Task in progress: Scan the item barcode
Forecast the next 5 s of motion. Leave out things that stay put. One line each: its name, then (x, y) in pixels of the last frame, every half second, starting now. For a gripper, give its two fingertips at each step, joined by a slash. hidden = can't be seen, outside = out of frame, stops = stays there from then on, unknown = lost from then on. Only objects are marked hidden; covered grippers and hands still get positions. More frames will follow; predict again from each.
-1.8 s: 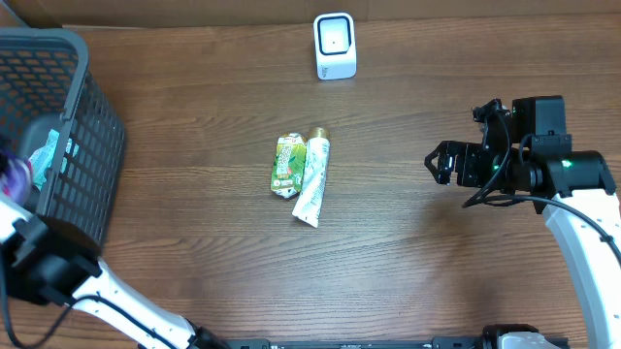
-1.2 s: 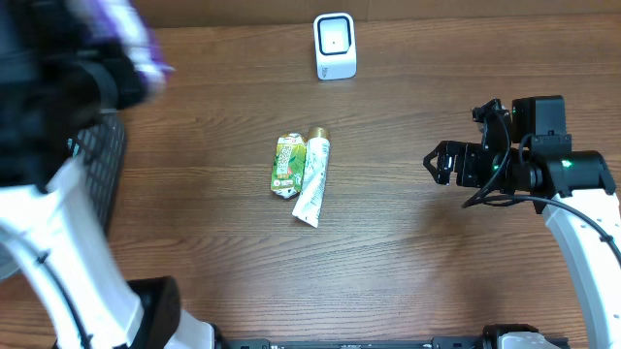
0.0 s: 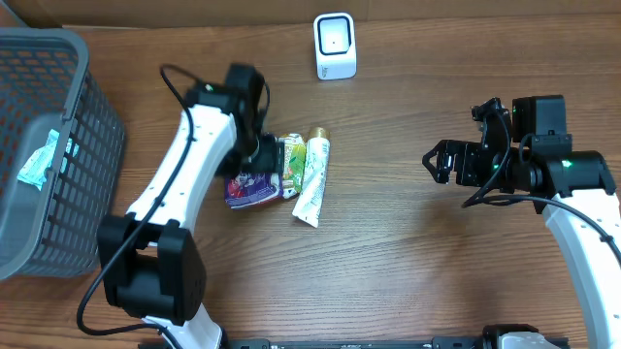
teal packet: (47, 160) (47, 160) (47, 160) (47, 160) (47, 160) (47, 160) (47, 160) (47, 160) (50, 164) (50, 163) (64, 159)
robot's left gripper: (240, 175)/(279, 172) (149, 64)/(208, 52) outside outside (2, 151)/(43, 121) (23, 163)/(66, 141) (36, 167)/(80, 153) (32, 161)/(78, 151) (57, 160)/(58, 160) (57, 161)/(57, 161) (24, 100)/(24, 100)

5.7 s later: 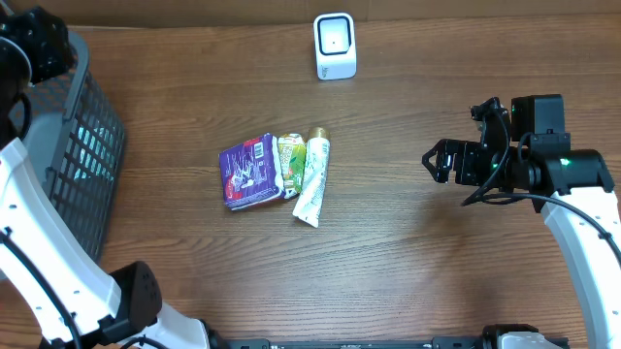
teal packet: (88, 155) (88, 155) (88, 155) (88, 155) (88, 155) (89, 155) (91, 155) (92, 152) (100, 115) (108, 78) (290, 106)
robot's left gripper: (26, 43)/(60, 30) outside outside/(16, 92) (36, 135)/(61, 114) (57, 146)/(79, 129) (83, 163)/(101, 150) (89, 164)/(108, 151) (96, 164)/(97, 163) (21, 115)/(22, 114) (113, 89)/(114, 89) (296, 119)/(296, 119)

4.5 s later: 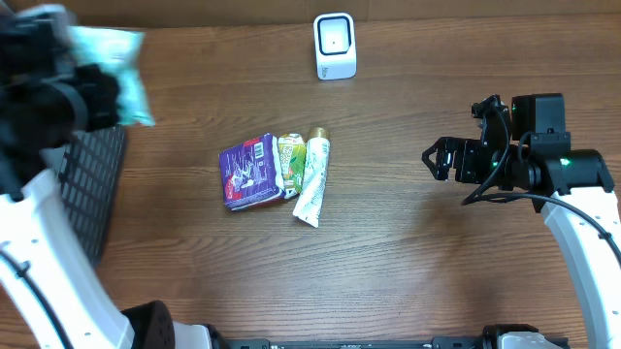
teal packet: (109, 76) (303, 109) (352, 172) (372, 198) (372, 197) (372, 197) (372, 197) (372, 197) (380, 195) (385, 139) (388, 143)
robot's left gripper: (129, 90)/(129, 90) (304, 124)/(304, 124) (351, 181)/(383, 182) (314, 134)/(357, 133) (275, 110)/(324, 103) stops
robot's right gripper: (424, 158)/(466, 161) (424, 159)/(466, 162) (424, 160)/(466, 164) (423, 152)/(457, 161) (381, 177)/(406, 189) (369, 188)/(388, 197) (385, 172)/(406, 182) (378, 182)/(395, 190) (390, 180)/(390, 180) (391, 120)/(407, 118) (380, 124)/(380, 124)

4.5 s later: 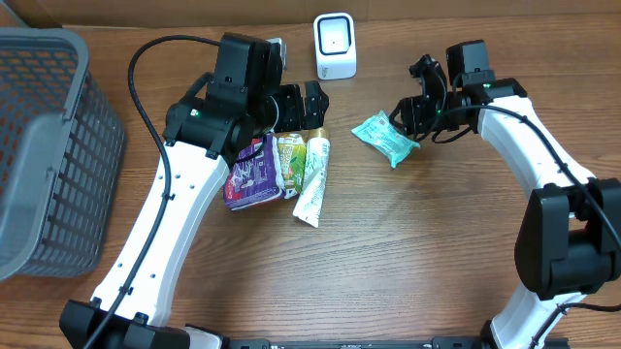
teal packet: (385, 139) (388, 143) (391, 148) (392, 150) (392, 151) (392, 152) (380, 152) (382, 138) (386, 106) (372, 59) (358, 13)
robot's left gripper: (275, 110)/(324, 103) (275, 110)/(324, 103) (275, 110)/(324, 103) (275, 110)/(324, 103) (262, 115)/(313, 113) (223, 112)/(278, 110) stops
robot's right gripper: (391, 120)/(407, 118) (380, 124)/(380, 124) (385, 155)/(385, 155) (417, 156)/(432, 161) (415, 129)/(442, 134) (399, 137)/(420, 142) (389, 150)/(389, 150) (400, 145)/(400, 145) (418, 118)/(418, 118) (409, 76)/(409, 76) (383, 13)/(383, 13)

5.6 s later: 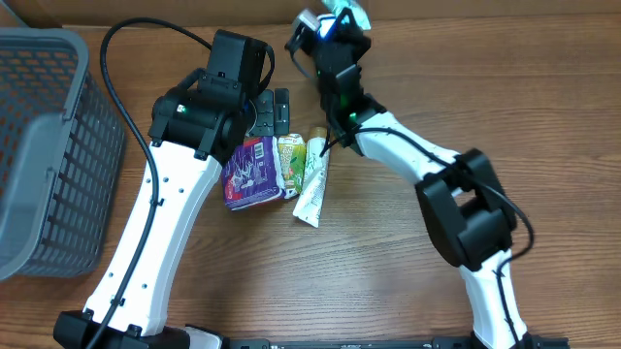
teal packet: (345, 12) (345, 29) (358, 26) (392, 32) (446, 77) (492, 142) (498, 158) stops
white tube with gold cap: (312, 178) (312, 178) (312, 178) (312, 178) (312, 178) (312, 178) (312, 178) (312, 178) (315, 178) (318, 178) (335, 179)
robot's right gripper: (347, 20)/(347, 20) (346, 34)/(346, 34) (356, 30)/(356, 30) (378, 45)/(378, 45) (492, 78)/(492, 78) (518, 160)/(519, 162) (507, 143)/(527, 163) (358, 129)/(385, 136) (315, 171)/(342, 178) (324, 179)/(324, 179) (386, 170)/(387, 170)

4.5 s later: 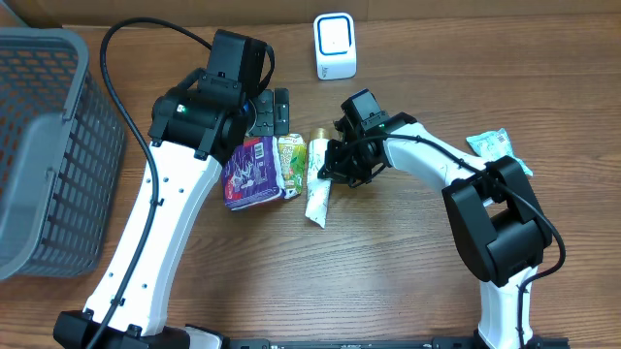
white tube with gold cap: (318, 178) (335, 179) (351, 179) (364, 179) (364, 179) (362, 179) (363, 177) (364, 177) (363, 178) (367, 172) (379, 151)
robot's right gripper: (324, 179)/(324, 179) (386, 170)/(387, 170) (356, 182)/(375, 177) (360, 156)/(400, 151) (354, 178)/(386, 177) (359, 187)/(366, 187) (347, 179)/(369, 180) (351, 180)/(366, 182) (352, 184)/(365, 187) (357, 186)/(359, 186) (375, 150)/(377, 150)

